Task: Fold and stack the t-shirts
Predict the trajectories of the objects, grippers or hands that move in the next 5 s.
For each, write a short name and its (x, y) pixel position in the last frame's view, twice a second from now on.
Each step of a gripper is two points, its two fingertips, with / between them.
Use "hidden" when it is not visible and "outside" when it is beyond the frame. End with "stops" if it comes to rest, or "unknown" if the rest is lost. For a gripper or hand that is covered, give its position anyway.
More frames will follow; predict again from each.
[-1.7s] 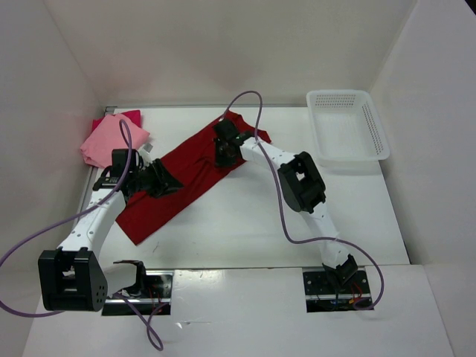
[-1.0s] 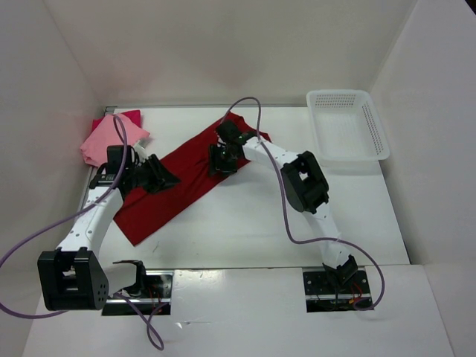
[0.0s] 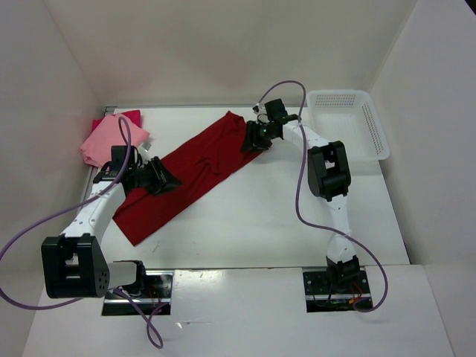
dark red t-shirt: (190, 178) (190, 178) (190, 178) (189, 178) (189, 178) (189, 178) (189, 178) (189, 178) (189, 178) (198, 180) (209, 183)
robot's left gripper: (176, 187)/(181, 183) (176, 188)/(181, 183) (176, 188)/(181, 184) (176, 187)/(181, 183) (176, 187)/(181, 183) (176, 183)/(180, 179) (186, 184)/(189, 182) (182, 181)/(187, 178) (173, 175)/(177, 172) (174, 173)/(178, 170) (180, 188)/(185, 186)
robot's right gripper: (241, 151)/(248, 152) (237, 152)/(244, 152) (232, 153)/(240, 153) (234, 159)/(241, 160) (248, 156)/(251, 156) (251, 150)/(251, 150) (238, 154)/(238, 154) (237, 138)/(243, 139) (186, 206)/(195, 208) (192, 199)/(192, 199) (249, 191)/(258, 195)

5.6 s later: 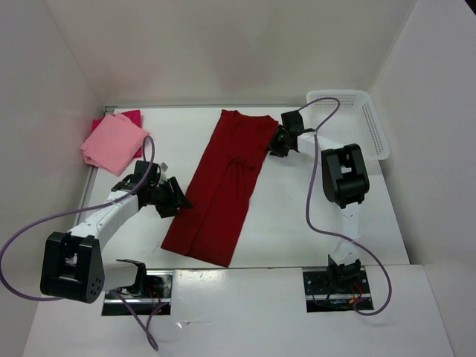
dark red t-shirt: (221, 187) (225, 174) (225, 174) (225, 174) (225, 174) (226, 180) (230, 174) (232, 162) (233, 158) (233, 158) (229, 163)
robot's left gripper: (181, 213)/(191, 207) (181, 217)/(191, 210) (185, 226)/(190, 222) (189, 235)/(196, 229) (186, 242)/(193, 236) (191, 239)/(191, 239) (191, 220)/(191, 220) (201, 174)/(201, 174) (198, 161)/(205, 156) (208, 183)/(212, 180) (204, 200)/(208, 198)
robot's right gripper: (266, 150)/(271, 153) (254, 124)/(256, 125) (263, 150)/(268, 152) (258, 229)/(265, 232) (249, 239)/(256, 243) (252, 239)/(252, 239) (259, 222)/(259, 222) (266, 172)/(266, 172) (264, 160)/(266, 162) (255, 165)/(255, 165) (257, 201)/(257, 201)

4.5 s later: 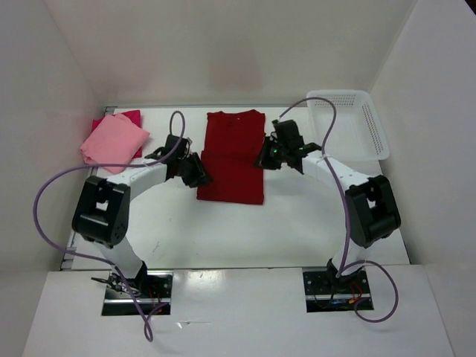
dark red t-shirt: (233, 158) (229, 163) (227, 166) (225, 170) (226, 177) (228, 191) (229, 177) stops
robot's left gripper: (208, 183)/(212, 180) (204, 200)/(208, 198) (189, 209)/(199, 203) (196, 215)/(197, 214) (195, 221)/(195, 221) (196, 178)/(196, 178) (200, 157)/(202, 155) (193, 153)/(196, 150) (197, 188)/(198, 187) (191, 197)/(197, 193) (189, 186)/(202, 176)
robot's right gripper: (254, 165)/(254, 165) (257, 201)/(257, 201) (257, 204)/(265, 207) (256, 214)/(257, 214) (257, 224)/(257, 224) (267, 182)/(267, 182) (262, 155)/(262, 155) (261, 145)/(268, 148) (240, 173)/(240, 173) (237, 168)/(237, 168) (235, 154)/(243, 157)

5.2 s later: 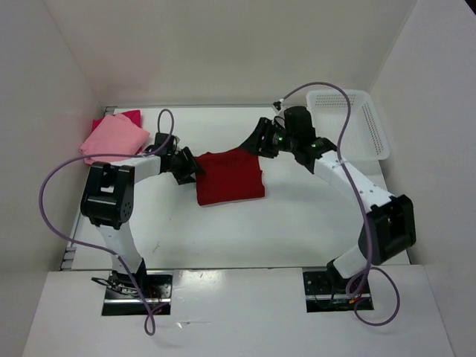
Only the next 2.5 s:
dark red t-shirt: (228, 177) (240, 168) (146, 133) (129, 128) stops
robot's left gripper: (196, 180)/(205, 173) (220, 153)/(220, 153) (112, 128)/(119, 109) (130, 167)/(140, 149) (154, 180)/(167, 166) (161, 186)/(173, 173)
robot's right gripper: (240, 147)/(248, 150) (259, 153)/(266, 157) (260, 164)/(267, 168) (259, 183)/(270, 189) (257, 193)/(273, 199) (251, 205)/(268, 208)

